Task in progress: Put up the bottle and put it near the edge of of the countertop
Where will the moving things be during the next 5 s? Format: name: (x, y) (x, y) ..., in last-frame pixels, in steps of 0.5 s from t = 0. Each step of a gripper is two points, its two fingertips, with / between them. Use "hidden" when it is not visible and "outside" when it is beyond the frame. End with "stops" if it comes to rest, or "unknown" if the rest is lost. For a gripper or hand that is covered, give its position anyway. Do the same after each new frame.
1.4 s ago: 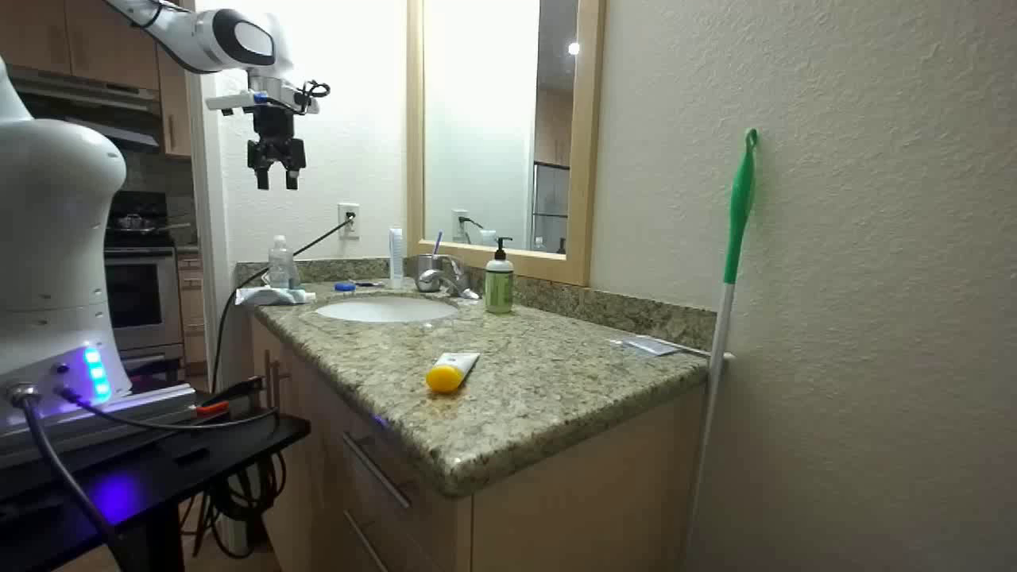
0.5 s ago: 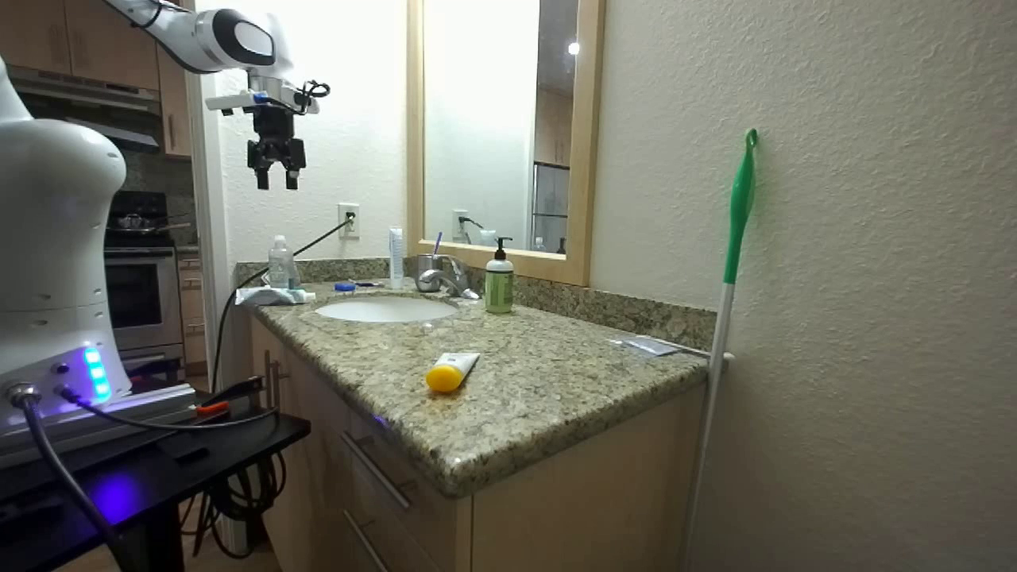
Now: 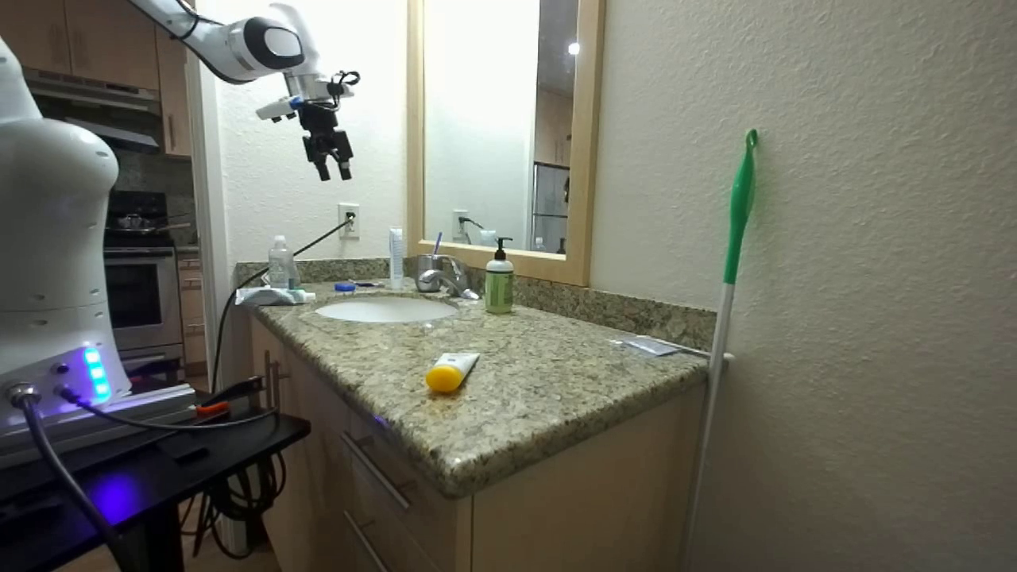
gripper: (346, 180)/(326, 181) (386, 179)/(373, 176) (419, 177)/(411, 171) (449, 174)/(443, 164) (466, 179)/(463, 169) (489, 204)/(495, 193) (485, 203)/(498, 196) (479, 215)/(494, 210) (483, 221)/(500, 217) (489, 246)/(507, 243) (492, 250)/(506, 247)

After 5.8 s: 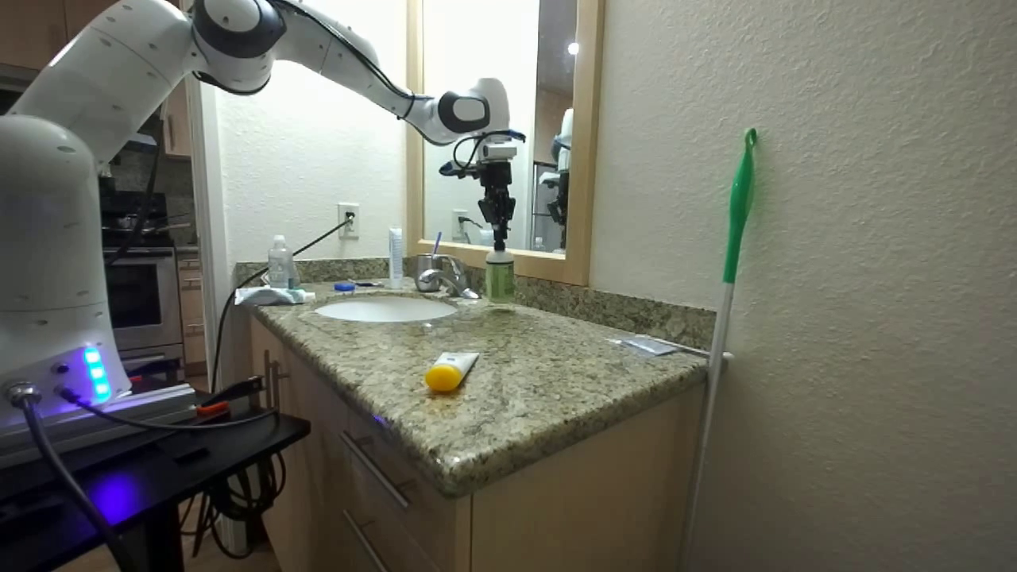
green soap pump bottle: (499, 272) (479, 224) (423, 224) (413, 233) (405, 280) (405, 301) (397, 297) (386, 296) (394, 302) stops
gripper: (499, 242)/(502, 242) (477, 191)/(481, 191) (425, 184)/(430, 184) (416, 183)/(421, 183) (402, 250)/(408, 251) (401, 257)/(407, 255) (386, 258)/(393, 255) (381, 255)/(390, 254) (393, 259)/(401, 259) (383, 257)/(412, 258) (345, 237)/(393, 241)

